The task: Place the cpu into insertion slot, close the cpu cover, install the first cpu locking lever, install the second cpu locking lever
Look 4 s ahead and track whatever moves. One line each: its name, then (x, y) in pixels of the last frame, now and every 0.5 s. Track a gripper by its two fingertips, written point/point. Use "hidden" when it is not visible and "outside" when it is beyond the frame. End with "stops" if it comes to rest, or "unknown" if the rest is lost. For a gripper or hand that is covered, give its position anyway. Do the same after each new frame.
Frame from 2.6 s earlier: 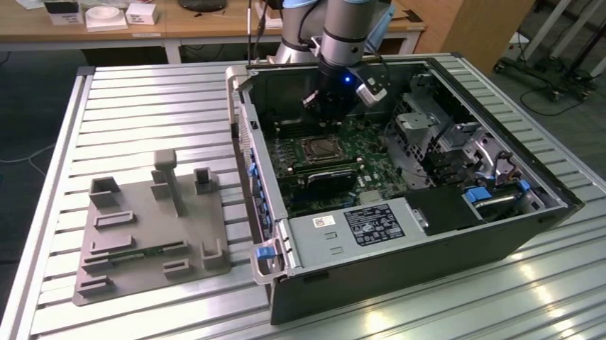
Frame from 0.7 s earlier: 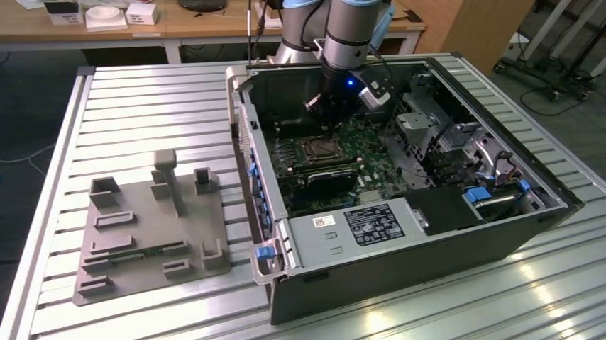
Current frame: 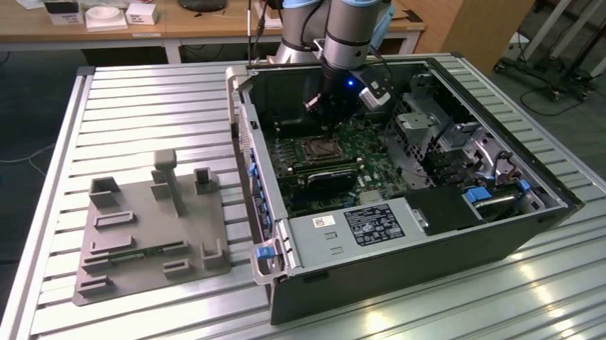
gripper: (327, 138)/(326, 138) (327, 139)/(327, 139) (329, 142)/(329, 142) (331, 142)/(331, 142) (333, 140)/(333, 140) (334, 138)/(334, 138) (335, 141)/(335, 141) stops

